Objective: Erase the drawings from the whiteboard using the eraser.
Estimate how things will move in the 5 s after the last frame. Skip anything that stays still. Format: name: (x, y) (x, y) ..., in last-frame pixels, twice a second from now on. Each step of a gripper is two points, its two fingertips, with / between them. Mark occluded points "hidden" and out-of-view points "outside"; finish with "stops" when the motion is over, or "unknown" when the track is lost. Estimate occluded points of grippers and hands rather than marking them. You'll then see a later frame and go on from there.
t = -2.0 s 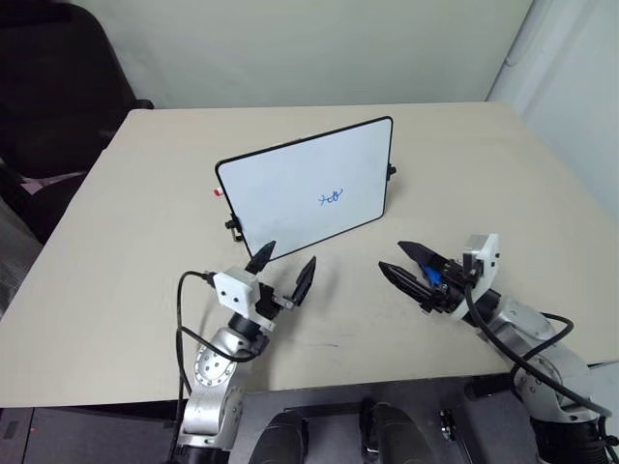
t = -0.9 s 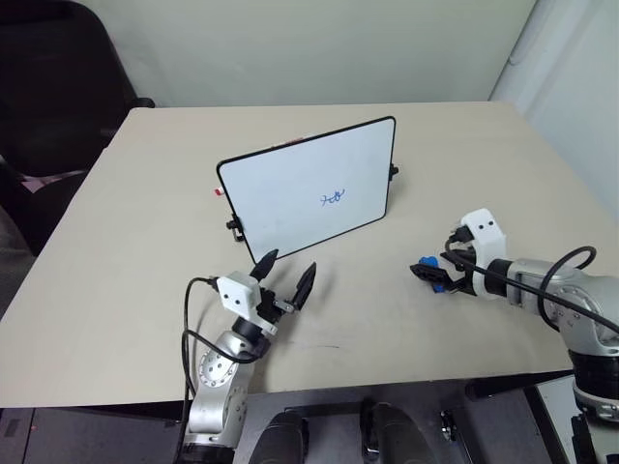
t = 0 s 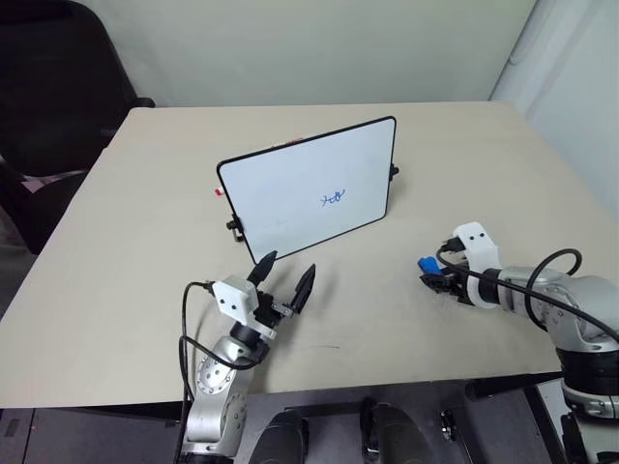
blue eraser: (433, 273) (406, 261) (337, 206) (342, 198) (334, 199) (296, 201) (309, 198) (326, 197) (279, 220) (301, 212) (319, 198)
right gripper: (421, 277)/(435, 271) (396, 261)/(409, 256) (328, 209)/(342, 205) (336, 201)/(349, 197) (327, 203)/(340, 198) (287, 205)/(302, 199) (301, 199)/(315, 195) (318, 197)/(332, 194) (271, 223)/(284, 218) (292, 214)/(306, 209) (310, 200)/(325, 196)

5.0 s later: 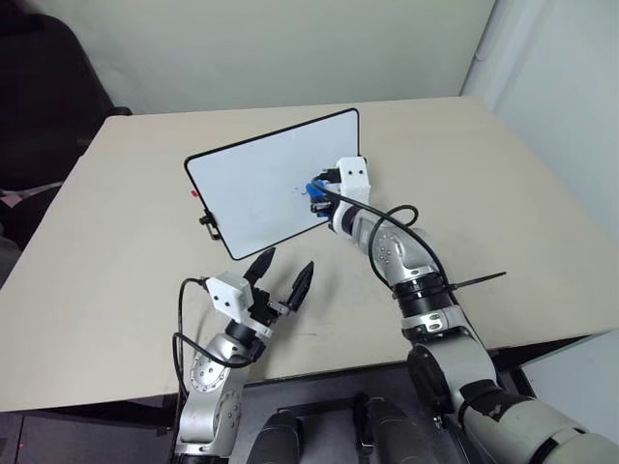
blue eraser: (319, 198) (314, 199) (310, 175) (307, 193) (305, 217) (300, 194) (305, 233) (302, 225) (299, 217) (306, 202) (319, 196)
right gripper: (310, 200)/(325, 196) (305, 200)/(320, 196) (301, 179)/(316, 175) (298, 195)/(312, 191) (296, 218)/(311, 214) (292, 196)/(306, 193) (296, 234)/(311, 230) (293, 226)/(308, 222) (290, 218)/(305, 213) (298, 203)/(312, 199) (311, 198)/(326, 194)

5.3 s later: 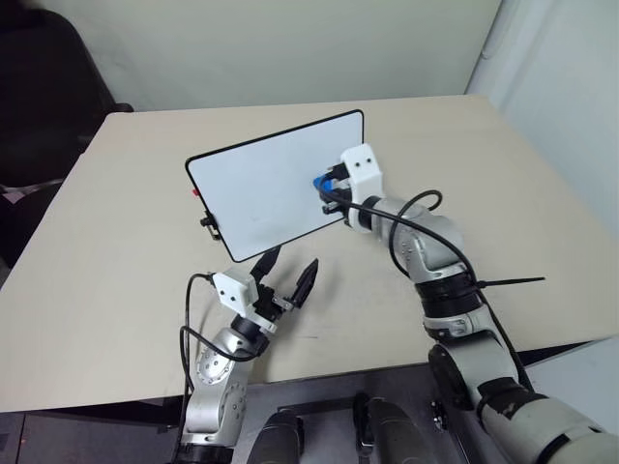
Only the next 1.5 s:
blue eraser: (327, 192) (383, 238) (401, 254) (407, 257)
left gripper: (280, 246)/(317, 258) (288, 246)/(324, 260) (292, 248)/(328, 262) (294, 249)/(330, 263)
right gripper: (319, 195)/(334, 191) (374, 241)/(389, 236) (386, 234)/(408, 230) (387, 220)/(415, 216)

